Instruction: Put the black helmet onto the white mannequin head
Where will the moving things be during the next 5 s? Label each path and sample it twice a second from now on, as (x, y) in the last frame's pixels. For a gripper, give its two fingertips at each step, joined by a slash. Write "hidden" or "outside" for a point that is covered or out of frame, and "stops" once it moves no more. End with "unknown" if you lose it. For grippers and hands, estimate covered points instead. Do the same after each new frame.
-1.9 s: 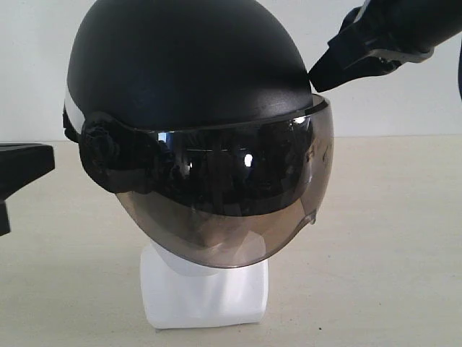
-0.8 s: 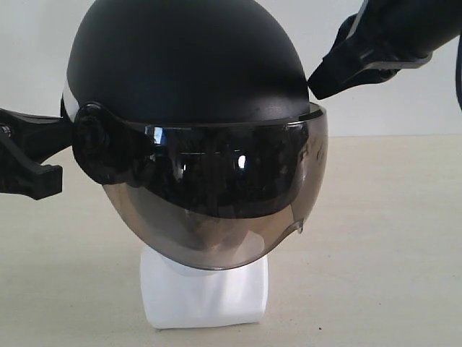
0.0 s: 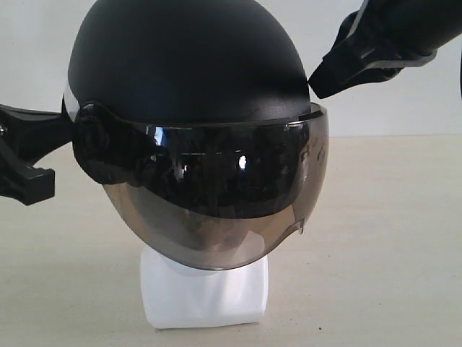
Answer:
left gripper: (74, 128)/(65, 123) (82, 135)/(71, 126) (80, 130)/(69, 120) (84, 130)/(74, 122) (33, 140)/(25, 137) (41, 119)/(31, 115) (78, 129)/(54, 117) (78, 127)/(58, 117) (81, 126)/(69, 114) (79, 127)/(69, 105) (78, 119)/(59, 98)
right gripper: (315, 93)/(310, 83) (315, 93)/(310, 83) (315, 93)/(310, 83) (316, 95)/(310, 85) (315, 76)/(310, 67) (335, 51)/(329, 41) (334, 53)/(328, 43) (328, 54)/(322, 44) (326, 56)/(321, 46) (326, 56)/(321, 46) (320, 60)/(315, 50)

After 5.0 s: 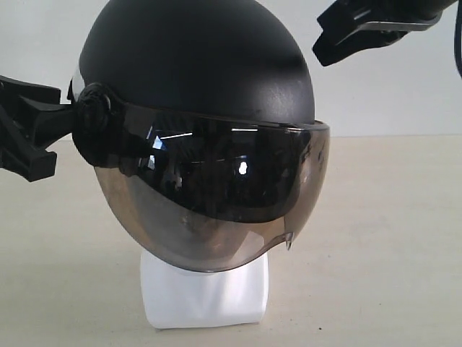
left gripper: (78, 119)/(59, 98) (85, 129)/(73, 111) (97, 160)/(83, 150) (71, 128)/(48, 120) (79, 121)/(72, 112) (89, 119)/(80, 110) outside outside outside (73, 45)/(69, 41) (101, 53)/(97, 48)
right gripper: (320, 60)/(315, 50) (310, 66)/(304, 55) (317, 72)/(309, 55) (326, 70)/(314, 51) (323, 64)/(311, 45) (321, 65)/(310, 44) (339, 53)/(325, 35) (370, 32)/(352, 22) outside (429, 69)/(427, 61) (375, 103)/(373, 95)

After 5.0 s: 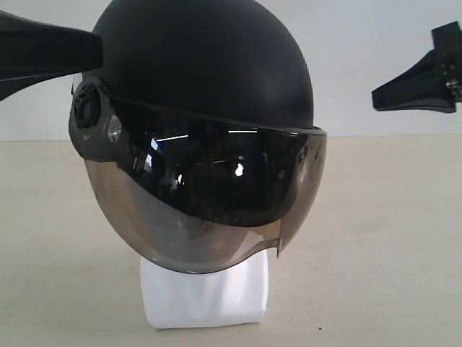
black helmet with tinted visor: (198, 130) (199, 130) (200, 130) (201, 130) (197, 130) (197, 131) (195, 131) (188, 133) (183, 133) (183, 132) (180, 131)
left gripper: (101, 53)/(97, 48) (109, 63)/(106, 58) (113, 71)/(109, 66) (110, 78)/(106, 73) (107, 83)/(104, 78) (103, 88)/(99, 84) (93, 99)/(90, 95) (79, 116)/(76, 113) (69, 114)/(66, 111) (69, 90)/(66, 87) (66, 74)/(64, 70)
right gripper: (375, 103)/(373, 95) (337, 131)/(336, 123) (315, 141)/(313, 132) (316, 123)/(314, 115) (312, 121)/(310, 112) (312, 110)/(311, 102) (310, 99)/(308, 92) (287, 87)/(284, 79) (277, 88)/(274, 78) (279, 93)/(277, 83) (297, 115)/(293, 105)

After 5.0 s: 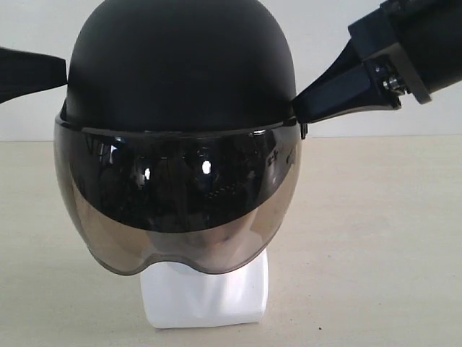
left gripper: (66, 74)/(64, 70) (69, 72)/(67, 68) (55, 59)/(53, 55) (32, 40)/(30, 37) outside outside outside outside outside outside outside
right gripper: (297, 115)/(293, 105) (301, 114)/(296, 104) (309, 100)/(304, 90) (318, 80)/(313, 69) outside (173, 34)/(166, 20) (188, 51)/(181, 37) (197, 71)/(188, 56) (188, 80)/(179, 65) (176, 95)/(167, 80) (160, 139)/(148, 124)

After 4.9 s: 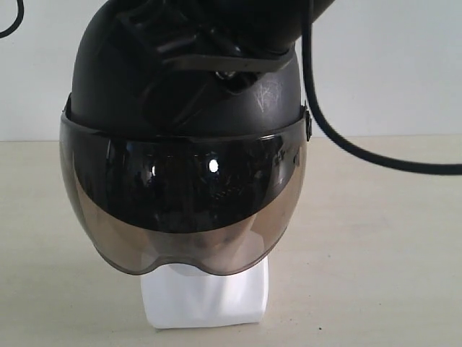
right gripper: (157, 126)/(147, 109) (172, 194)/(154, 182) outside outside outside outside outside outside outside outside outside

